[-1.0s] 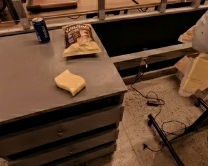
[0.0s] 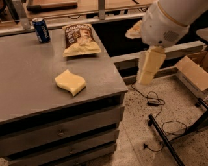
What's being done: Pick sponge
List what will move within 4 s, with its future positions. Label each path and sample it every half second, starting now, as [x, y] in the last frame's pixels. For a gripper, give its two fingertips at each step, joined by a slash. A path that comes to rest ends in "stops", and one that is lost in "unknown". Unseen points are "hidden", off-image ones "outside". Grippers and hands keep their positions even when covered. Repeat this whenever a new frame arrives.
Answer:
yellow sponge: [70, 83] [70, 83] [70, 83] [70, 83] [70, 83] [71, 84] [71, 85] [72, 81] [72, 72]
robot gripper: [140, 87]/[127, 36] [97, 89]/[79, 40] [72, 94]/[55, 49] [71, 97]/[56, 58] [69, 97]/[59, 65] [68, 95]/[64, 71] [68, 93]/[68, 77] [68, 88]/[68, 73] [69, 79]/[67, 65]

